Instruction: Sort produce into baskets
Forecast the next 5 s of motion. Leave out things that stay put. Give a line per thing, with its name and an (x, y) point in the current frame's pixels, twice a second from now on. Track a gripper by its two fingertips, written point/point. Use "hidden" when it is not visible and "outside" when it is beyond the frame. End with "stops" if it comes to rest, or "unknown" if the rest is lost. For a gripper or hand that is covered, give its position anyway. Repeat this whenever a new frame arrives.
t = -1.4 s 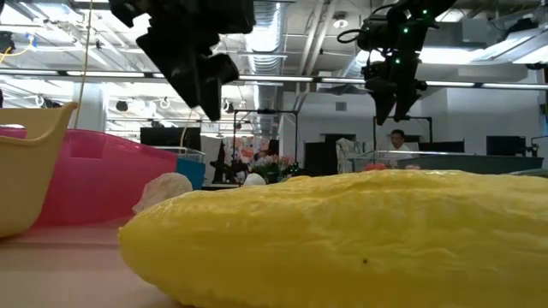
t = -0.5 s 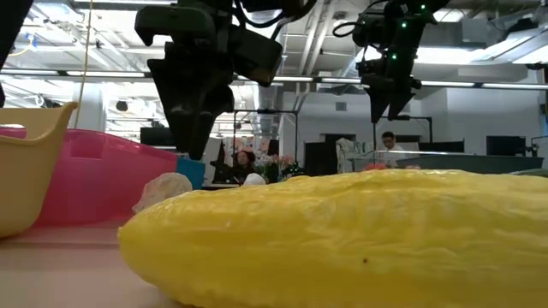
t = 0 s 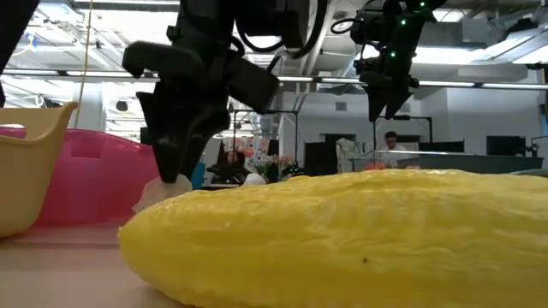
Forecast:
beige garlic bulb: (164, 194) (164, 193) (164, 192) (164, 191) (150, 170) (135, 149) (120, 127) hidden hidden hidden hidden
robot's left gripper: (182, 182)/(169, 182) (182, 188)/(171, 190) (177, 188)/(172, 189) (178, 184)/(174, 184) (208, 115)/(203, 111) (169, 109)/(162, 106) (137, 126)/(127, 124) (148, 129)/(125, 124) (218, 118)/(207, 118) (252, 128)/(252, 130) (262, 128)/(260, 134)
robot's right gripper: (371, 123)/(388, 120) (370, 122)/(387, 120) (370, 122)/(387, 120) (377, 124)/(393, 122) (377, 124)/(394, 122) (378, 124)/(394, 122) (377, 124)/(394, 122) (378, 125)/(394, 122) (381, 125)/(397, 123) stops

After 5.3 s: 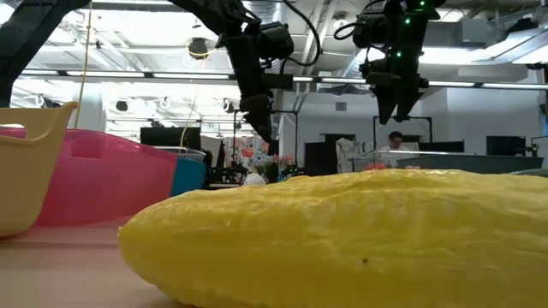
white garlic bulb: (254, 184) (254, 184) (254, 184) (255, 184) (253, 174) (248, 148) (206, 97) (153, 40) hidden hidden hidden
robot's left gripper: (269, 131)/(268, 139) (261, 154)/(260, 166) (253, 169)/(256, 180) (255, 181)/(258, 191) (256, 183)/(258, 189) (250, 151)/(252, 154) (212, 89)/(207, 82) (162, 53)/(139, 35) (114, 90)/(82, 79) (114, 106)/(73, 96) (120, 107)/(80, 96)
robot's right gripper: (383, 126)/(399, 123) (382, 125)/(399, 123) (381, 125)/(398, 123) (381, 125)/(398, 123) (381, 125)/(398, 123) (388, 97)/(402, 99) (385, 67)/(393, 78) (405, 38)/(405, 62) (452, 67)/(438, 88) outside/(537, 120) outside

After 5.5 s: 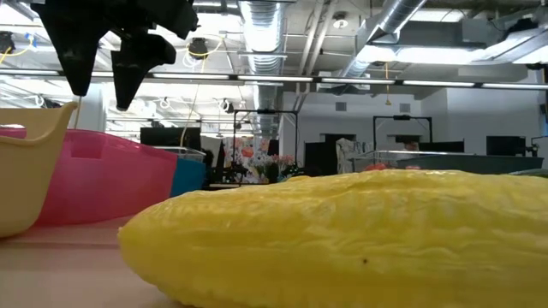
orange carrot: hidden hidden hidden hidden hidden hidden (271, 63) (215, 91) (160, 118) hidden hidden
robot's left gripper: (121, 107)/(81, 96) (124, 107)/(85, 96) (125, 107)/(86, 96) (127, 107)/(87, 97) (139, 87)/(103, 76) (143, 29)/(124, 12) (144, 13)/outside stops
robot's right gripper: outside outside outside outside outside (483, 91)/(487, 96) (267, 69)/(278, 77) (189, 100)/(201, 109) (150, 117)/(164, 126) (149, 115)/(163, 125) (156, 108)/(174, 121)

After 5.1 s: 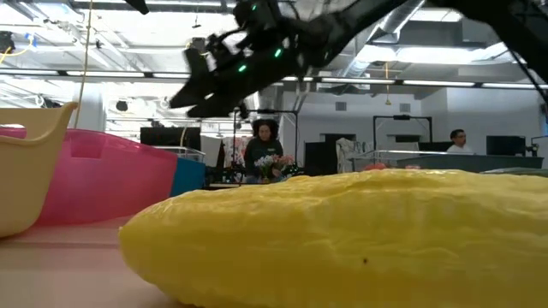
dark green cucumber: hidden hidden hidden hidden hidden hidden hidden (319, 143) (298, 118) (268, 70) (254, 34)
robot's left gripper: (146, 14)/outside (146, 14)/outside (146, 14)/outside (146, 14)/outside (150, 26)/(135, 13) (177, 57)/(161, 45) (185, 71)/(168, 56) (198, 55)/(185, 38) (217, 21)/(209, 12) (218, 19)/(209, 11) (221, 8)/outside
robot's right gripper: (171, 105)/(188, 115) (271, 101)/(277, 104) (321, 148)/(325, 146) (332, 172)/(333, 169) (332, 183)/(334, 179) (331, 183)/(334, 179) (336, 205)/(338, 200) (333, 175)/(335, 173) (308, 136)/(312, 139) (262, 75)/(266, 92) (246, 33)/(247, 54)

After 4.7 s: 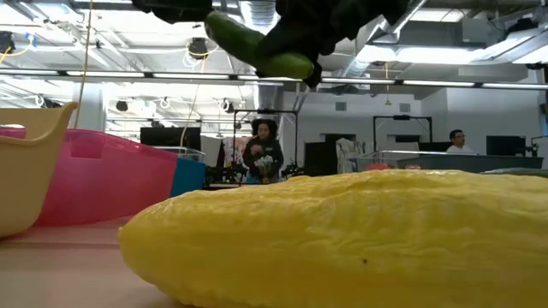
dark green cucumber: (257, 49) (252, 24) (250, 18) (250, 18) (250, 18) (245, 27) (161, 57) (52, 69) (9, 81) (9, 92) hidden
robot's left gripper: (219, 16)/(211, 5) (221, 5)/outside outside outside outside (217, 4)/outside (150, 61)/(140, 54) (45, 58)/(30, 45) (1, 78)/outside (0, 89)/outside (1, 89)/outside
robot's right gripper: (255, 56)/(258, 75) (238, 13)/(237, 34) (238, 15)/(237, 35) (238, 15)/(237, 35) (238, 12)/(237, 37) (245, 24)/(247, 57) (303, 92)/(304, 118) (308, 93)/(307, 119) (323, 89)/(324, 120) (385, 98)/(386, 133) outside

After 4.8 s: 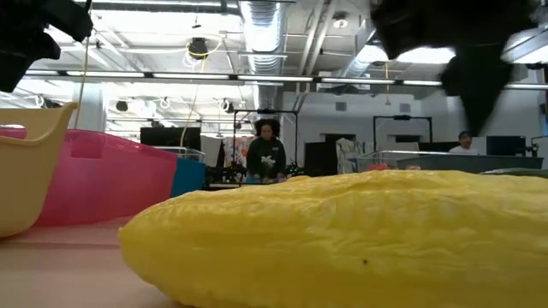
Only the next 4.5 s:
light green gourd: hidden hidden hidden hidden hidden (538, 168) (411, 48) (298, 38) (207, 30) (205, 30)
robot's left gripper: (1, 89)/outside (3, 89)/outside (11, 90)/outside (12, 90)/outside (17, 90)/outside (53, 84)/(28, 57) (157, 30)/outside (197, 24)/outside (205, 21)/outside (201, 16)/outside
robot's right gripper: (471, 98)/(473, 136) outside outside outside outside outside (387, 30)/(391, 81) (219, 40)/(230, 60) (199, 23)/(210, 41) (198, 28)/(209, 44)

